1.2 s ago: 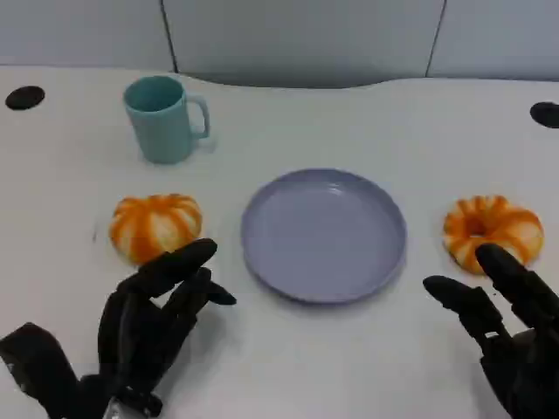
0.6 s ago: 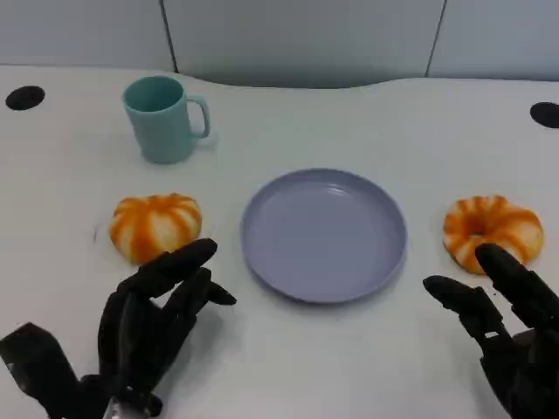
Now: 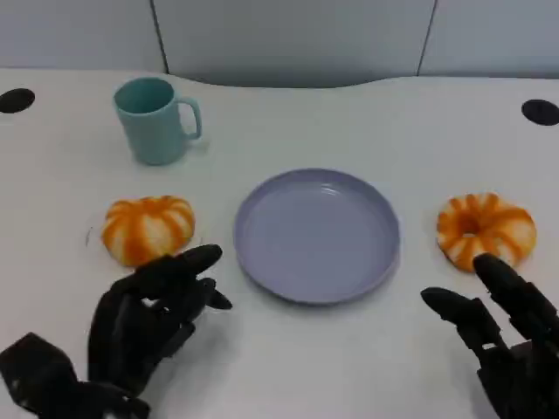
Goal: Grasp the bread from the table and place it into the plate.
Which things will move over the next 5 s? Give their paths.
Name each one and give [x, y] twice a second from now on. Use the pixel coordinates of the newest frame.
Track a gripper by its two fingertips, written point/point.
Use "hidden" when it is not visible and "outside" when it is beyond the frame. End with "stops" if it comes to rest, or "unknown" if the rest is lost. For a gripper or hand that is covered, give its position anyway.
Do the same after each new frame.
round orange-striped bread: [148, 230] [152, 229] [155, 228] [155, 228] [155, 228] [155, 228] [153, 228] [153, 228] [155, 228] [149, 225] [134, 226]
left gripper: [231, 306]/[220, 251] [174, 277]/[178, 196] [127, 252]/[144, 150] [121, 244]/[143, 143] [115, 236]/[142, 136] [114, 235]/[142, 135] [137, 236]/[175, 152] [153, 238]/[201, 168] [152, 242]/[211, 175] [140, 248]/[190, 205] [126, 249]/[174, 206]
right gripper: [423, 293]/[476, 258] [407, 284]/[457, 247] [395, 276]/[442, 238] [396, 274]/[442, 237] [396, 272]/[443, 235] [397, 271]/[443, 235] [398, 272]/[444, 235] [395, 275]/[442, 238] [390, 278]/[437, 242] [391, 284]/[439, 246] [398, 289]/[447, 251]

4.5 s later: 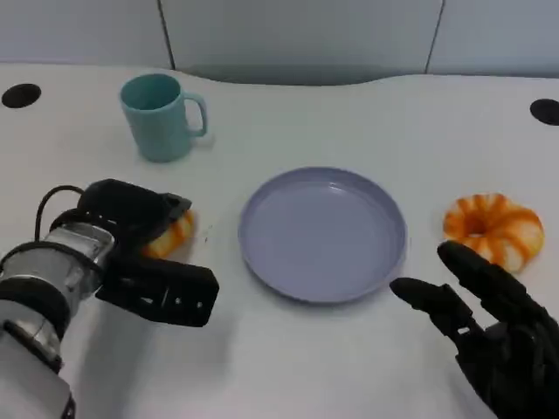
round orange-striped bread: [149, 225] [134, 226] [136, 222] [150, 215] [178, 186] [216, 162] [295, 159] [308, 187] [321, 215] [329, 231] [329, 231]
left gripper: [140, 248]/[190, 205] [126, 249]/[174, 206] [128, 248]/[175, 204] [141, 244]/[188, 198] [166, 219]/[215, 177] [200, 198]/[252, 160] [275, 196]/[331, 161] [284, 203]/[336, 147] [293, 210]/[340, 133] [275, 220]/[303, 140] [215, 236]/[203, 177]
right gripper: [391, 284]/[439, 246] [398, 289]/[447, 251] [400, 287]/[451, 248] [401, 280]/[451, 241] [401, 273]/[450, 234] [402, 266]/[451, 228] [405, 258]/[459, 222] [408, 259]/[462, 223] [411, 259]/[466, 224] [411, 260]/[466, 224] [406, 260]/[460, 224]

